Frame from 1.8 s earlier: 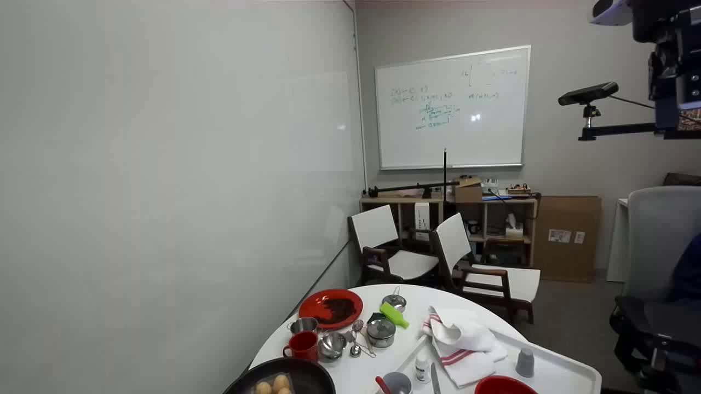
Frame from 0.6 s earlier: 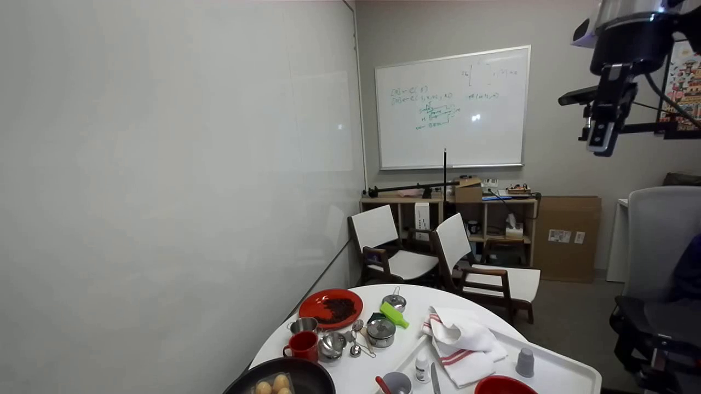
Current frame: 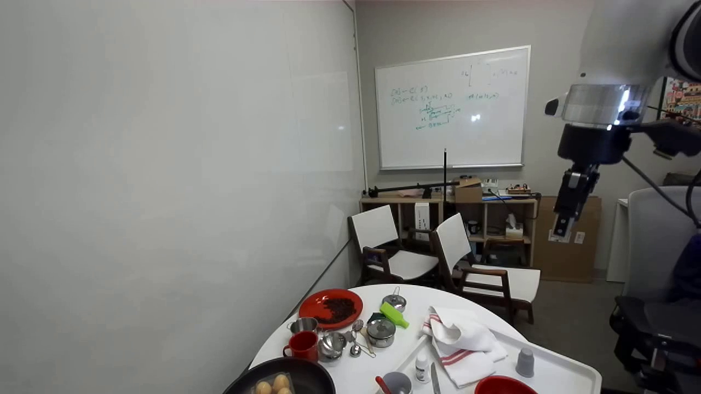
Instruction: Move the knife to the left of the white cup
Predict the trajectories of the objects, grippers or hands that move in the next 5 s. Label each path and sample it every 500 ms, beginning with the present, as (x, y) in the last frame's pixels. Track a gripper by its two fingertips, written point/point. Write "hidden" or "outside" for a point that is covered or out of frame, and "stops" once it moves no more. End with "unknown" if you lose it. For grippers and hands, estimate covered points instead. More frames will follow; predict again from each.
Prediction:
gripper: (568, 218)/(557, 234) (559, 236)/(546, 257) (566, 280)/(554, 307) (520, 296)/(502, 324) (493, 324)/(471, 353) (492, 330)/(466, 356) (483, 347)/(452, 362) (476, 362)/(444, 372) (469, 370)/(437, 382) (460, 386)/outside (462, 387)/outside

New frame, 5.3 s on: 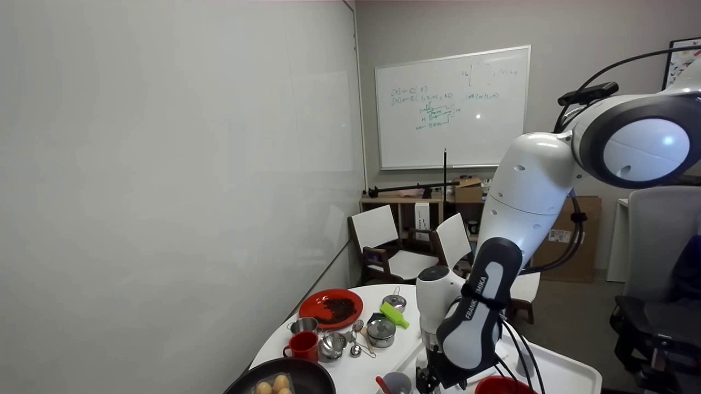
knife with red handle: (438, 393) hidden hidden hidden (422, 385) (422, 369) (424, 359) (427, 361) (420, 366) (406, 369) (398, 377)
gripper: (461, 388)/outside outside outside outside outside (430, 380)/(423, 382) (433, 372)/(425, 374) (438, 371)/(430, 374) (435, 380)/(428, 385) (426, 383)/(419, 390) (417, 392)/outside

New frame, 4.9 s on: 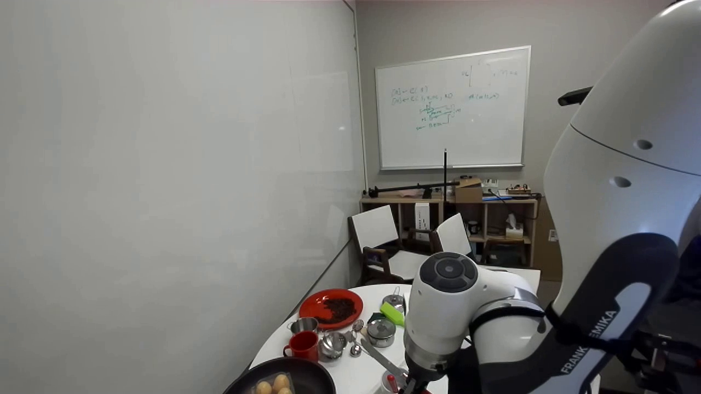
knife with red handle: (399, 372) (397, 392) (407, 393) hidden hidden hidden hidden hidden hidden hidden hidden
gripper: (418, 388)/outside outside outside outside outside outside outside outside outside (433, 380)/outside (455, 325)/(436, 352)

